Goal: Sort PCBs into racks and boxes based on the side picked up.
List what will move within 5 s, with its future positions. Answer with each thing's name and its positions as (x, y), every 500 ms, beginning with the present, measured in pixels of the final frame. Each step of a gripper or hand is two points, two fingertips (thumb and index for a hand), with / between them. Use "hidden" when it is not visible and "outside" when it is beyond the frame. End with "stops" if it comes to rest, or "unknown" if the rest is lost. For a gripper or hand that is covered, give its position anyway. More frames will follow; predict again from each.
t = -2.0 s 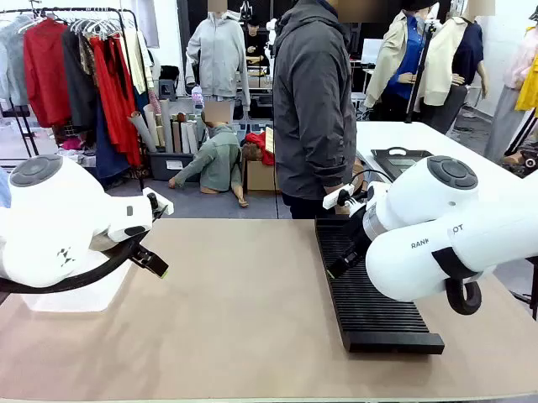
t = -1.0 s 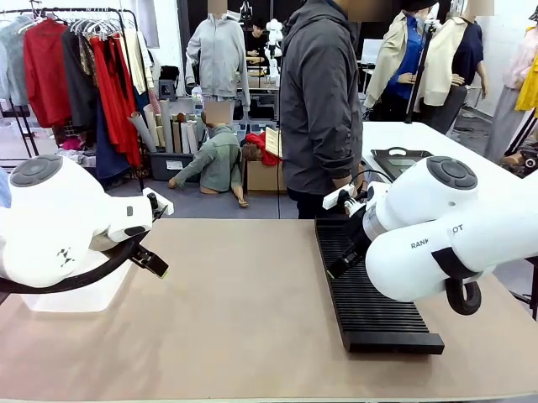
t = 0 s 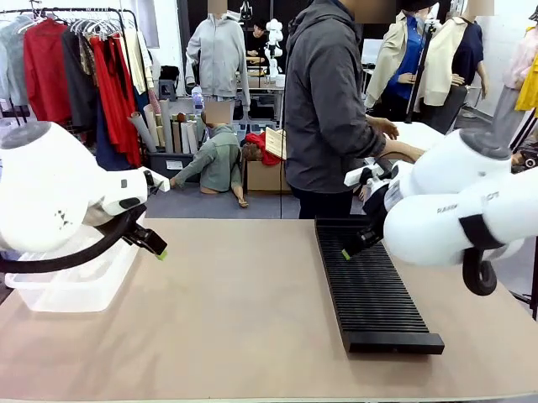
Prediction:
black tray: (414, 170) (414, 170) (394, 167) (370, 164) (324, 170) (264, 183) (229, 191) (233, 191) (236, 191) stops
green circuit board: hidden hidden hidden (337, 165) (301, 171) (241, 182) (203, 189) (210, 177) (221, 179) (239, 177) (237, 185)
green circuit board: hidden hidden hidden (363, 157) (333, 165) (282, 178) (252, 187) (256, 187) stops
hand on the left: outside outside outside (325, 172)/(318, 174) (298, 174)/(281, 178) (253, 178)/(219, 185) (223, 183)/(183, 190) (213, 174)/(195, 173) (221, 171)/(214, 173) (239, 167)/(230, 170) (236, 175)/(227, 177)
hand on the right: (388, 137)/(398, 137) outside outside (370, 145)/(380, 151) (344, 155)/(354, 161) (302, 172)/(311, 179) (277, 183)/(287, 190) (281, 185)/(291, 191) stops
robot's left gripper: (165, 259)/(137, 244) (156, 239)/(128, 230) (150, 211)/(123, 213) (113, 172)/(110, 196) (65, 173)/(72, 202) (74, 177)/(80, 207) stops
robot's right gripper: (374, 242)/(345, 256) (394, 222)/(364, 228) (399, 218)/(375, 212) (409, 217)/(408, 192) (431, 216)/(453, 185) (443, 204)/(471, 172) stops

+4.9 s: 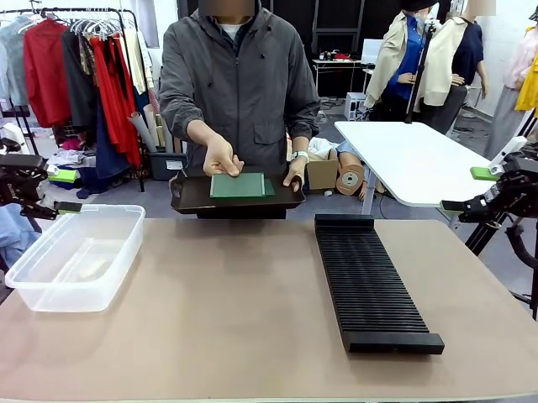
black tray: (238, 191) (237, 190) (237, 190) (237, 191) (239, 192) (242, 192) (245, 192) (246, 192) (247, 191) stops
green circuit board: (237, 186) (239, 182) (238, 184) (239, 188) (242, 195) (245, 199) (249, 202) (250, 203) (252, 204) stops
green circuit board: (261, 187) (259, 186) (259, 186) (260, 187) (263, 190) (266, 191) (270, 191) (271, 191) stops
hand on the left: (236, 175)/(227, 177) (236, 172)/(227, 175) (236, 174)/(227, 176) (238, 178)/(229, 180) (241, 184)/(233, 186) (244, 187)/(236, 190) (248, 191)/(240, 193) (250, 191)/(241, 194) (252, 192)/(243, 194) stops
hand on the right: (285, 185)/(295, 191) (283, 183)/(293, 189) (283, 183)/(293, 189) (285, 185)/(295, 191) (288, 188)/(299, 194) (292, 189)/(302, 195) (296, 190)/(306, 196) (297, 189)/(307, 194) (299, 187)/(308, 193) stops
robot's right gripper: (443, 206)/(470, 173) (435, 208)/(459, 176) (403, 208)/(416, 179) (368, 207)/(375, 180) (346, 205)/(350, 180) (321, 210)/(325, 187) (299, 212)/(303, 189) (278, 214)/(283, 191) (266, 212)/(270, 190) (262, 212)/(263, 190) (261, 206)/(261, 191)

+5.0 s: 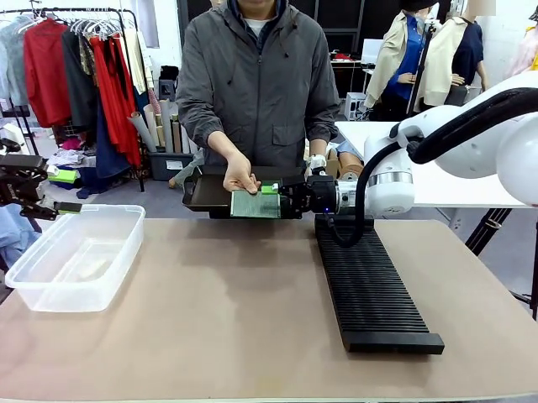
black tray: (250, 189) (249, 189) (248, 189) (247, 189) (245, 190) (239, 190) (232, 189) (230, 188) (228, 187) (231, 186) (237, 185)
green circuit board: (256, 204) (255, 204) (255, 203) (255, 202) (255, 203) (255, 203) (255, 203) (255, 203) (256, 202) (270, 198) (311, 195)
green circuit board: (274, 189) (273, 189) (271, 189) (270, 188) (268, 188) (263, 188) (258, 188) (255, 187) (255, 187) (257, 185) (262, 185)
hand on the left: (255, 192)/(245, 195) (254, 192)/(245, 195) (253, 192)/(245, 195) (254, 192)/(245, 195) (249, 191)/(241, 194) (221, 187)/(212, 194) (171, 186)/(158, 195) (170, 187)/(163, 189) (169, 185)/(161, 187) (172, 184)/(164, 186) (178, 182)/(170, 186)
hand on the right: (301, 185)/(310, 191) (301, 185)/(310, 191) (299, 184)/(308, 191) (298, 184)/(308, 191) (296, 184)/(305, 191) (289, 184)/(299, 191) (281, 185)/(292, 190) (280, 184)/(291, 190) (279, 184)/(290, 189) (281, 183)/(292, 188) (287, 184)/(297, 190)
robot's right gripper: (261, 206)/(261, 191) (261, 204)/(261, 201) (261, 201)/(261, 200) (261, 201)/(261, 200) (261, 201)/(261, 200) (261, 201)/(261, 201) (261, 201)/(261, 201) (261, 201)/(261, 201) (261, 201)/(261, 201) (276, 194)/(276, 193) (320, 191)/(320, 190)

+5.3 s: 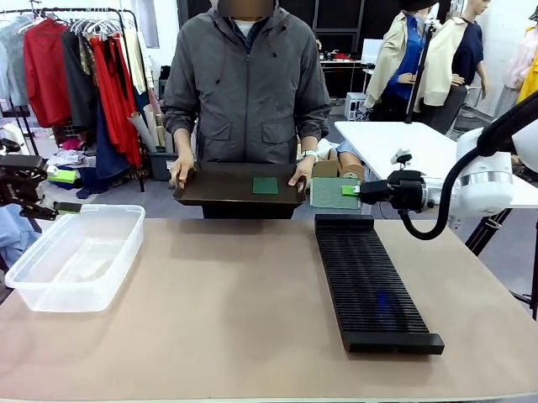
green circuit board: (335, 193) (352, 199) (359, 207) (356, 217) (355, 225) (353, 229) (352, 233) stops
robot's right gripper: (342, 191)/(342, 191) (359, 197)/(359, 197) (373, 201)/(373, 201) (362, 219)/(362, 219) (362, 224)/(362, 224) (361, 227)/(361, 227) (359, 232)/(359, 233) stops

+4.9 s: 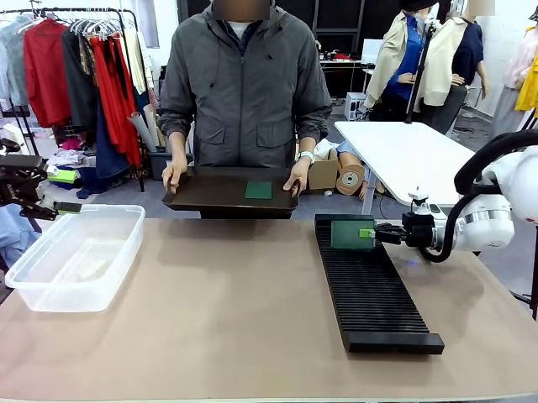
hand on the right: (285, 189)/(293, 196) (285, 189)/(294, 196) (286, 190)/(295, 196) (286, 190)/(295, 197) (286, 191)/(295, 197) (278, 187)/(290, 194) (256, 176)/(276, 186) (258, 181)/(278, 189) (260, 184)/(279, 190) (265, 182)/(277, 186) (269, 181)/(279, 185)
robot's right gripper: (361, 233)/(361, 234) (360, 233)/(360, 233) (360, 233)/(360, 234) (359, 234)/(359, 234) (359, 236)/(359, 236) (359, 236)/(360, 236) (359, 235)/(361, 237) (360, 233)/(365, 240) (362, 231)/(369, 241) stops

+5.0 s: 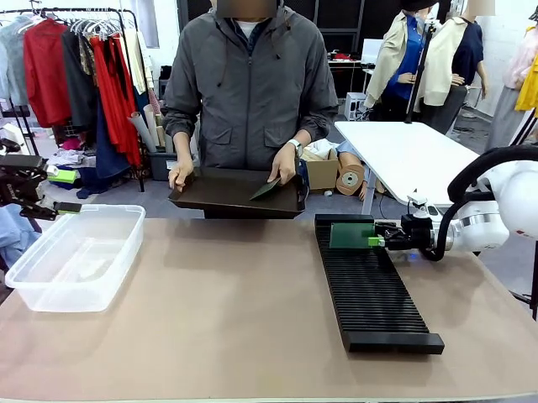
black tray: (239, 191) (238, 192) (237, 194) (235, 194) (233, 195) (230, 194) (227, 193) stops
green circuit board: (266, 189) (266, 190) (264, 191) (258, 186) (248, 175) (235, 164) (232, 168) (233, 175) stops
hand on the left: (179, 184)/(172, 188) (179, 186)/(172, 190) (178, 188)/(171, 192) (177, 188)/(171, 192) (176, 189)/(169, 192) (172, 190)/(166, 193) (168, 189)/(161, 193) stops
hand on the right: (269, 181)/(279, 185) (269, 180)/(278, 185) (268, 178)/(276, 184) (261, 174)/(271, 180) (251, 162)/(262, 169) (239, 149)/(250, 158) (234, 152)/(247, 160) (232, 157)/(246, 164) (235, 158)/(249, 165) stops
robot's left gripper: (74, 179)/(80, 208) (74, 179)/(80, 208) (74, 179)/(80, 208) (74, 179)/(80, 208) (74, 179)/(80, 208) (74, 179)/(80, 208) (74, 179)/(80, 208) (74, 179)/(80, 208) (74, 179)/(81, 208) (113, 163)/(120, 191) (163, 158)/(166, 182)
robot's right gripper: (363, 231)/(370, 241) (363, 231)/(370, 241) (366, 207)/(375, 217) (382, 193)/(396, 197) (393, 210)/(407, 194) (395, 208)/(403, 178) (395, 203)/(406, 168) stops

